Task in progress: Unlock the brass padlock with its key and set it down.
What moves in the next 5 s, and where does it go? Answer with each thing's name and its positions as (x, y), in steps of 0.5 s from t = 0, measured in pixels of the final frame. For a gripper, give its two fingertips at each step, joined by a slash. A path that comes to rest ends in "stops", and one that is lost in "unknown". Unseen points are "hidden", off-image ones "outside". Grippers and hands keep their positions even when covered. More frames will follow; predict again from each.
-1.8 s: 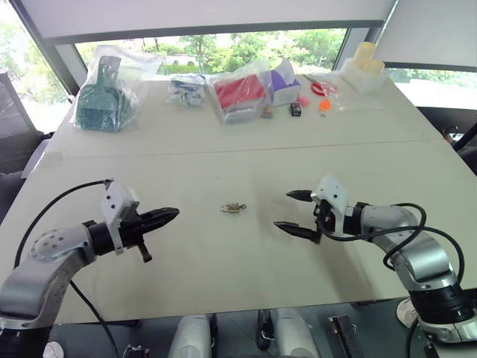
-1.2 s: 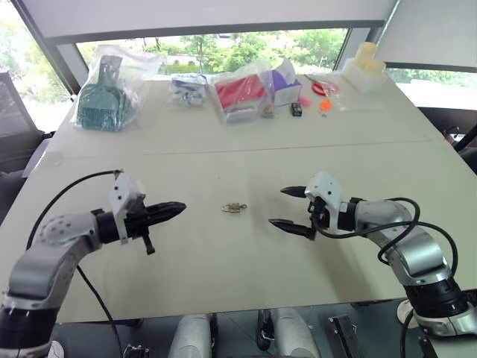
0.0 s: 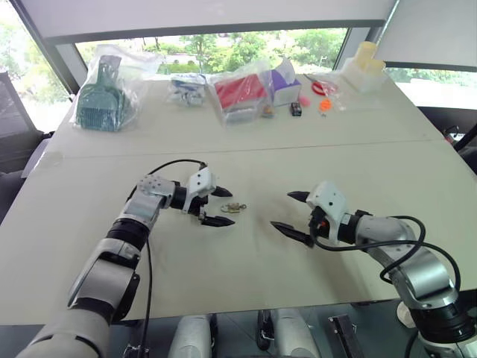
brass padlock: (231, 208) (228, 206) (226, 183) (230, 181) (227, 186) (224, 190) (227, 188) (228, 187) (229, 186) (227, 186) (226, 190)
small silver key: (241, 207) (238, 205) (238, 184) (241, 181) (238, 185) (236, 189) (238, 187) (239, 187) (239, 186) (239, 187) (238, 190)
left gripper: (233, 195)/(236, 222) (231, 197)/(233, 214) (230, 179)/(233, 189) (234, 176)/(236, 186) (231, 180)/(234, 191) (228, 184)/(231, 196) (231, 183)/(233, 194) (232, 182)/(234, 193) (233, 181)/(236, 192) (232, 181)/(234, 193) (230, 185)/(232, 197)
right gripper: (287, 194)/(270, 222) (283, 182)/(265, 210) (268, 164)/(257, 198) (244, 163)/(241, 186) (242, 165)/(241, 188) (241, 166)/(241, 189) (242, 170)/(243, 190) (239, 172)/(241, 189) (236, 175)/(238, 187) (237, 177)/(238, 187) (236, 173)/(237, 190)

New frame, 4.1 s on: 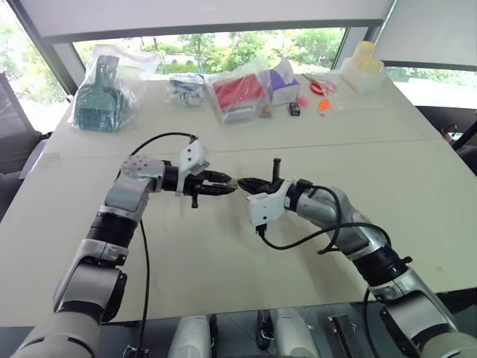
brass padlock: (229, 183) (227, 187) (225, 191) (225, 193) (226, 189) (225, 188) (230, 184) (231, 183) (232, 183) (232, 183) (234, 176)
left gripper: (233, 178)/(236, 190) (231, 182)/(234, 194) (230, 186)/(232, 198) (231, 188)/(232, 199) (230, 184)/(233, 197) (233, 180)/(236, 197) (214, 154)/(223, 178) (223, 176)/(224, 179) (225, 185)/(226, 187) (222, 181)/(222, 183) (202, 179)/(202, 181)
right gripper: (238, 181)/(238, 185) (237, 176)/(238, 188) (236, 172)/(237, 191) (235, 169)/(237, 196) (231, 179)/(231, 193) (227, 183)/(228, 190) (233, 179)/(234, 185) (234, 178)/(236, 185) (234, 178)/(236, 185) (233, 179)/(234, 185) (237, 172)/(238, 178)

